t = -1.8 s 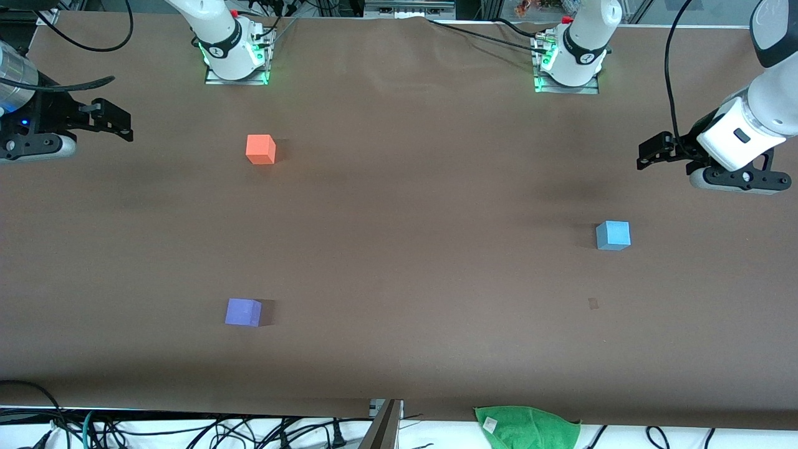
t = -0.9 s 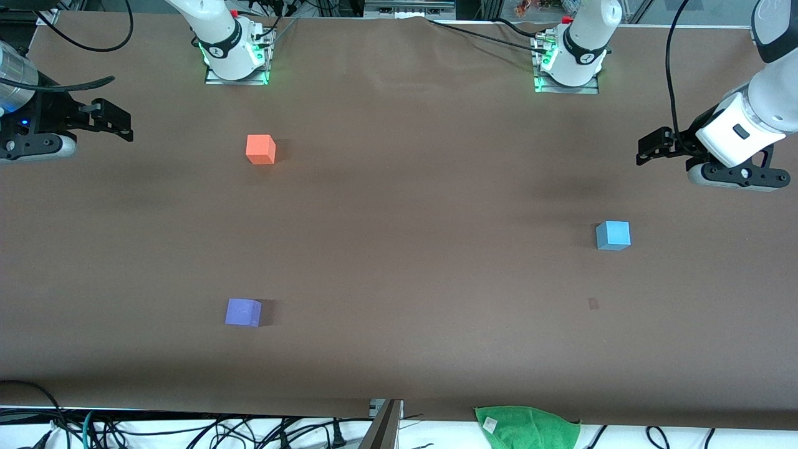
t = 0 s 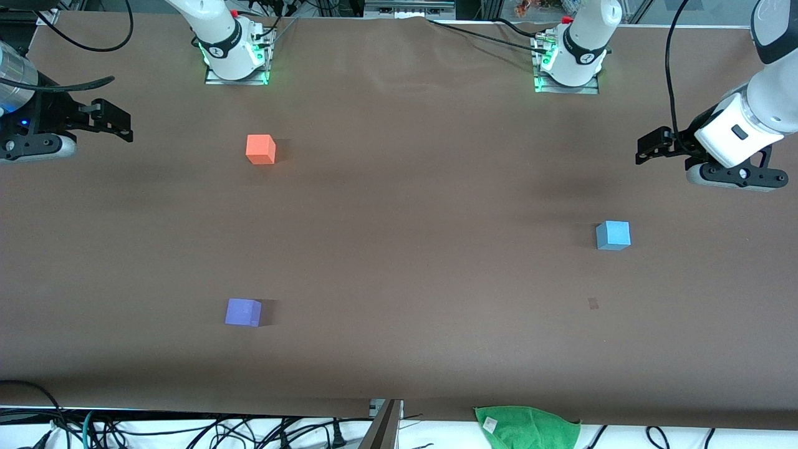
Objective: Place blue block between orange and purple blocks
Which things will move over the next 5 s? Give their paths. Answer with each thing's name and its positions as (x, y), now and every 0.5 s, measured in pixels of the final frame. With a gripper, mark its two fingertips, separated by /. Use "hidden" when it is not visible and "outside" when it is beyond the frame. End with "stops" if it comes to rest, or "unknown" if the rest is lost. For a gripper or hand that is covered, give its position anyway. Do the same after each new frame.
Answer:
robot's left gripper: (638, 159)/(684, 165) (638, 158)/(683, 163) (633, 162)/(676, 166) (615, 223)/(654, 227) (602, 234)/(637, 239) (594, 235)/(622, 240) (595, 234)/(615, 239) (530, 208)/(553, 214) (418, 199)/(438, 202) (401, 204)/(420, 207) (395, 210)/(429, 213)
robot's right gripper: (78, 142)/(129, 137) (78, 142)/(129, 138) (77, 143)/(129, 138) (77, 143)/(129, 139) (77, 143)/(128, 139) (77, 143)/(129, 139) (76, 143)/(128, 139) (75, 143)/(127, 139) (73, 144)/(125, 140) (74, 150)/(125, 146) (91, 158)/(141, 152)

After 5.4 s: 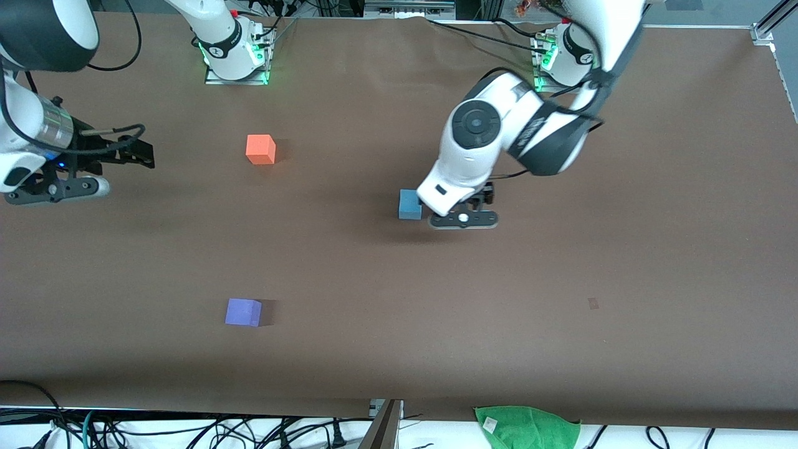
blue block: (410, 205) (410, 205) (410, 205) (410, 205) (410, 205) hidden hidden hidden hidden hidden (243, 224)
robot's left gripper: (433, 204)/(472, 204) (505, 201)/(550, 200) (608, 197)/(657, 206) (657, 190)/(710, 198) (665, 184)/(715, 190) (665, 171)/(713, 176) (662, 161)/(710, 166) (663, 157)/(711, 162) stops
robot's right gripper: (103, 169)/(151, 164) (206, 193)/(250, 187) (331, 203)/(369, 205) (382, 207)/(416, 210) (395, 209)/(429, 212) (393, 211)/(426, 214) (392, 212)/(424, 215) (400, 216)/(419, 217) (371, 223)/(392, 225) (285, 235)/(309, 235) (225, 236)/(248, 238)

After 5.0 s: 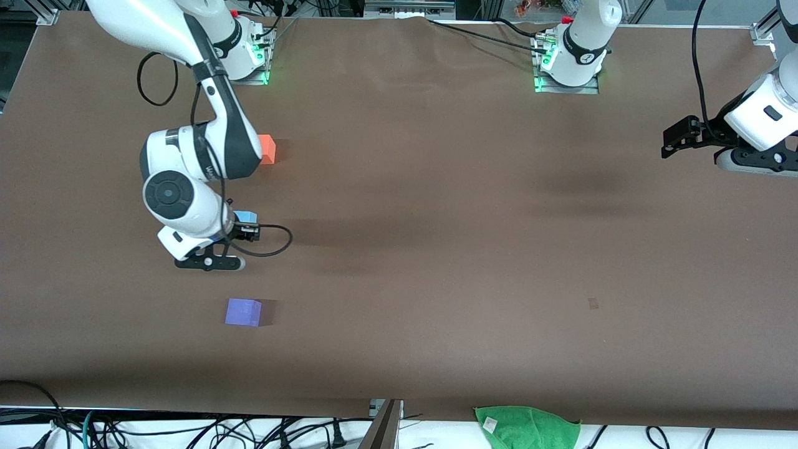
robot's right gripper: (226, 237)/(249, 238) (229, 233)/(250, 236) (231, 237)/(251, 240) (236, 238)/(255, 239) (240, 239)/(261, 239) (229, 236)/(263, 235) (180, 224)/(221, 219) (137, 204)/(183, 196) (102, 175)/(150, 167) (80, 140)/(133, 131) (71, 129)/(124, 123)

